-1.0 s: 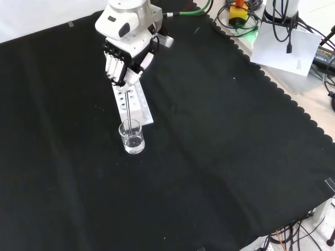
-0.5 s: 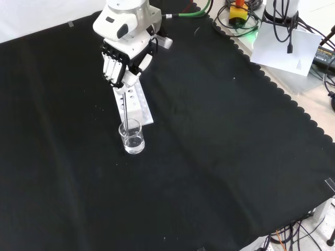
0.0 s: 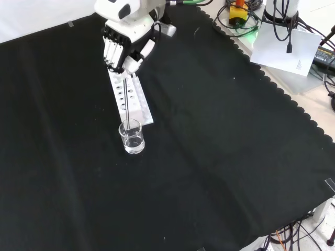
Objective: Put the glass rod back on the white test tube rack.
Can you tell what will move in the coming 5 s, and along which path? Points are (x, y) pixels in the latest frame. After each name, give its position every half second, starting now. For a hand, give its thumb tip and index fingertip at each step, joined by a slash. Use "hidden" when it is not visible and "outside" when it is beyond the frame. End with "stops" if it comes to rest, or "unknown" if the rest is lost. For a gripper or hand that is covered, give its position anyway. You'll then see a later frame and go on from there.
glass rod: (127, 100) (123, 77) (114, 60) (112, 52) (106, 35) (103, 28) (107, 38) (109, 43) (111, 49) (114, 57) (115, 64)
white five-fingered robot hand: (127, 74)/(120, 77) (125, 46)/(118, 50) (115, 30)/(107, 35) (114, 21)/(106, 24) (106, 7)/(99, 9) (103, 1)/(95, 4) (107, 12)/(99, 15) (108, 18)/(100, 21) (111, 23)/(104, 26) (114, 32)/(107, 36) (115, 40)/(107, 43)

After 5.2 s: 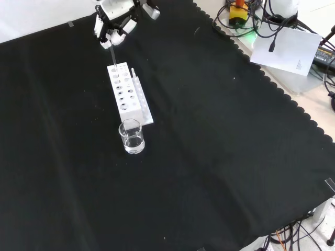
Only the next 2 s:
white five-fingered robot hand: (115, 42)/(107, 46) (118, 44)/(110, 48) (119, 43)/(106, 46) (118, 39)/(103, 42) (117, 34)/(101, 36)

